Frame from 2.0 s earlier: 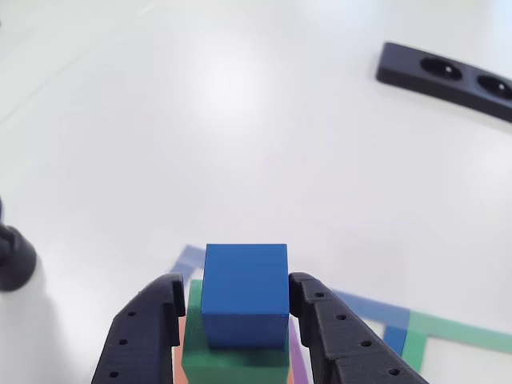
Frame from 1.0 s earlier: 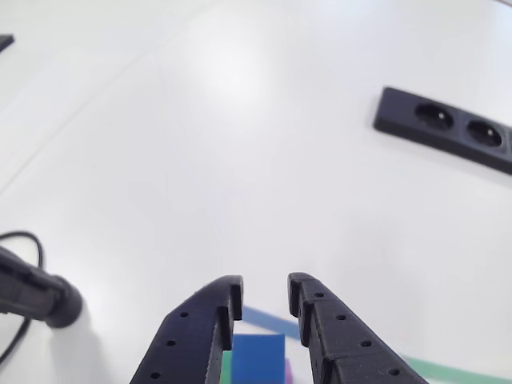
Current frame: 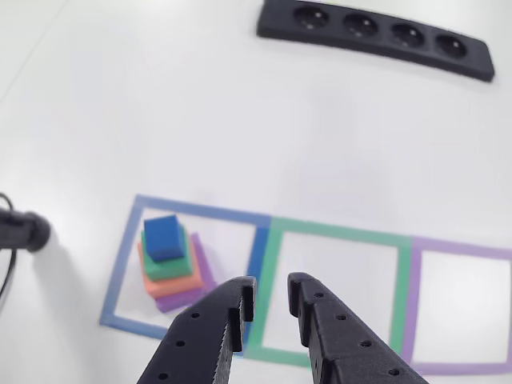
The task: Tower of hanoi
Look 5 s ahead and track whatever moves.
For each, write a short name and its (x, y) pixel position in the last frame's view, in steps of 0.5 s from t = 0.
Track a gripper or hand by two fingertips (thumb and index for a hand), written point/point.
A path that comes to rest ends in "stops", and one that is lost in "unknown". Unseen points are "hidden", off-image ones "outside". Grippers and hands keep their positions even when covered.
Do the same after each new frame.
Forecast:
blue cube: (164, 238) (110, 256) (127, 319) (145, 349) (130, 382) hidden hidden hidden hidden hidden hidden
green block: (167, 253) (124, 274) (146, 335) (172, 352) (158, 371) hidden hidden hidden hidden hidden hidden
orange block: (171, 266) (136, 286) (160, 341) (201, 354) (189, 371) (115, 382) hidden hidden (132, 382) stops
purple block: (181, 274) (150, 292) (176, 343) (227, 355) (219, 369) (130, 377) hidden hidden (146, 376) stops

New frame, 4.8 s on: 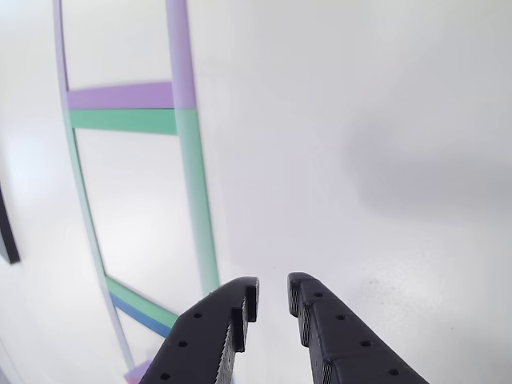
human hand: outside outside outside outside outside outside outside outside outside (60, 382)/(132, 382) (58, 382)/(119, 382)

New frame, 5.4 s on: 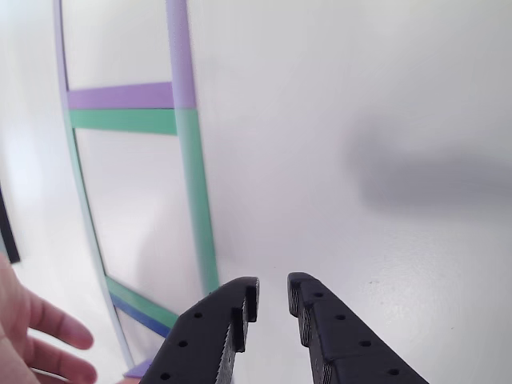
green block: hidden hidden hidden hidden hidden (8, 150) (14, 14) stops
orange block: (132, 382) (132, 382) (132, 382) (132, 382) (94, 370) (41, 151) (54, 20) (61, 22) stops
purple block: (147, 377) (147, 377) (147, 377) (148, 377) (117, 362) (83, 146) (99, 22) (105, 25) stops
human hand: (36, 382)/(84, 382) (40, 382)/(84, 382) (51, 382)/(91, 380) (73, 382)/(110, 377) (99, 363)/(101, 342) outside outside outside outside outside outside

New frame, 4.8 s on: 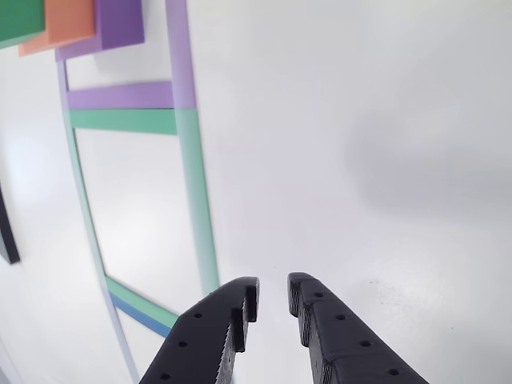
blue cube: hidden hidden hidden hidden hidden hidden hidden (330, 105) (325, 152) (243, 135) (213, 201)
green block: (18, 16) (18, 16) (18, 16) (18, 16) (20, 15) (51, 11) (192, 1) (348, 120) (334, 163) (249, 149) (220, 216)
orange block: (61, 22) (61, 22) (61, 22) (61, 22) (64, 21) (94, 17) (226, 8) (356, 141) (335, 179) (248, 164) (219, 232)
purple block: (105, 25) (105, 25) (105, 25) (105, 25) (108, 23) (136, 21) (258, 18) (362, 155) (337, 190) (247, 175) (218, 244)
black two-finger gripper: (254, 278)/(294, 274) (254, 278)/(294, 274) (254, 278)/(294, 274) (254, 278)/(294, 274) (254, 278)/(294, 274) (254, 278)/(294, 274) (254, 278)/(294, 274) (254, 278)/(294, 274) (254, 278)/(294, 274) (235, 278)/(294, 274) (162, 277)/(294, 274)

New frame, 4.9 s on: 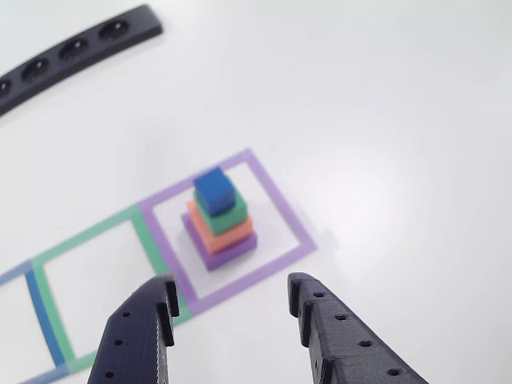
blue cube: (214, 191) (215, 220) (220, 229) (215, 267) (208, 272) (195, 299) (199, 291) (225, 299) (240, 310) (251, 306) (251, 306)
green block: (221, 206) (222, 240) (231, 259) (228, 301) (222, 309) (212, 336) (216, 330) (238, 339) (248, 349) (253, 353) (260, 364)
orange block: (220, 222) (222, 259) (230, 283) (226, 329) (221, 338) (212, 363) (215, 359) (235, 364) (242, 370) (246, 371) (254, 376)
purple block: (219, 234) (221, 273) (228, 300) (225, 347) (218, 356) (207, 375) (210, 372) (227, 375) (232, 379) (236, 380) (245, 382)
black two-finger gripper: (169, 276)/(294, 274) (133, 278)/(294, 274) (98, 280)/(294, 274) (92, 281)/(294, 274) (83, 282)/(294, 274) (83, 282)/(294, 274) (86, 282)/(294, 274) (104, 280)/(294, 274) (152, 276)/(294, 274) (202, 275)/(294, 274) (202, 275)/(294, 274)

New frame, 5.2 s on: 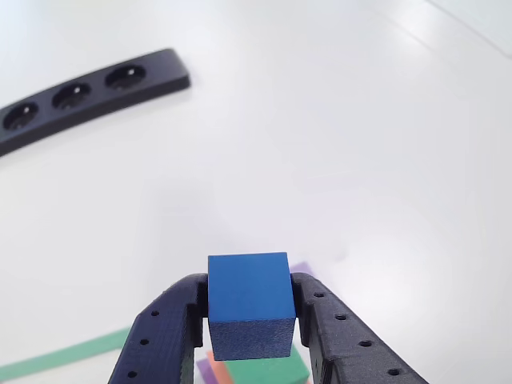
blue cube: (251, 306) (251, 306) (251, 306) (251, 306) (251, 306) (251, 306) (251, 306) (251, 306) (249, 306) (245, 323) (245, 349)
green block: (262, 368) (307, 237) (357, 166) (393, 181) (418, 234) (441, 268) (469, 255) (510, 216) hidden hidden hidden
orange block: (258, 378) (298, 253) (348, 176) (379, 193) (401, 253) (420, 293) (449, 290) (498, 266) (506, 258) hidden (509, 270)
purple block: (248, 382) (289, 264) (340, 185) (368, 203) (386, 264) (403, 307) (431, 311) (482, 298) (494, 294) (497, 294) (494, 322)
black two-finger gripper: (202, 275)/(294, 274) (202, 275)/(294, 274) (202, 275)/(294, 274) (202, 275)/(294, 274) (202, 275)/(294, 274) (202, 275)/(294, 274) (202, 275)/(294, 274) (202, 275)/(294, 274) (201, 275)/(294, 274) (172, 276)/(294, 274) (133, 277)/(294, 274)

